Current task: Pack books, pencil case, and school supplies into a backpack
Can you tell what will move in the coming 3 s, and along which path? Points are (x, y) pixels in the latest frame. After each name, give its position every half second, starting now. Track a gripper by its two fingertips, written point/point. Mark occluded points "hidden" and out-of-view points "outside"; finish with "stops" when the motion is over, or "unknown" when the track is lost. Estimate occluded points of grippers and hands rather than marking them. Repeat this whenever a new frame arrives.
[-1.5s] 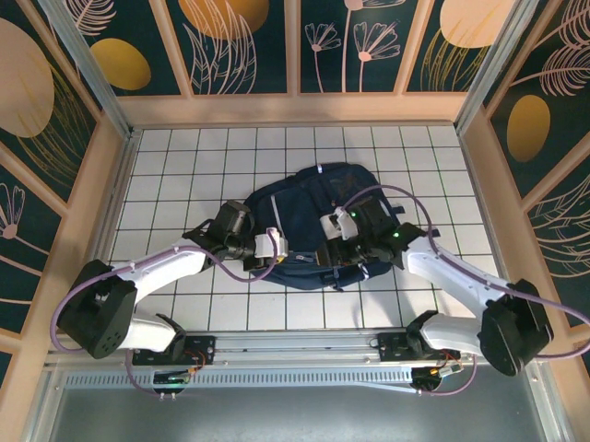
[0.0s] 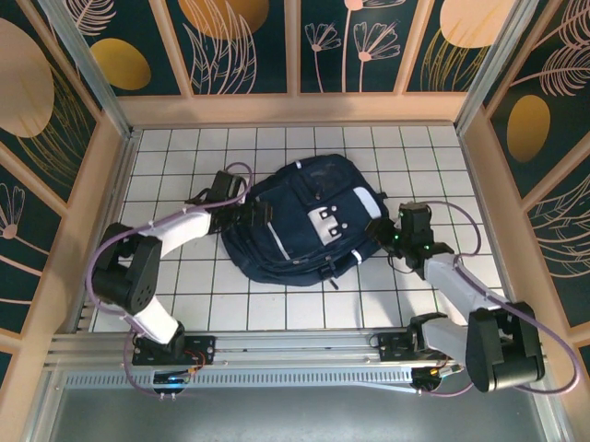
left gripper: (271, 210)/(271, 217) (264, 248)/(266, 255) (281, 245)/(282, 253) (270, 216)/(276, 225) (200, 213)/(229, 220) (153, 217)/(202, 210) (150, 211)/(199, 203)
right gripper: (367, 231)/(371, 224) (351, 191)/(355, 183) (337, 169)/(342, 161) (355, 164)/(365, 154) (385, 200)/(413, 193) (391, 206)/(425, 200) (393, 202)/(426, 197)

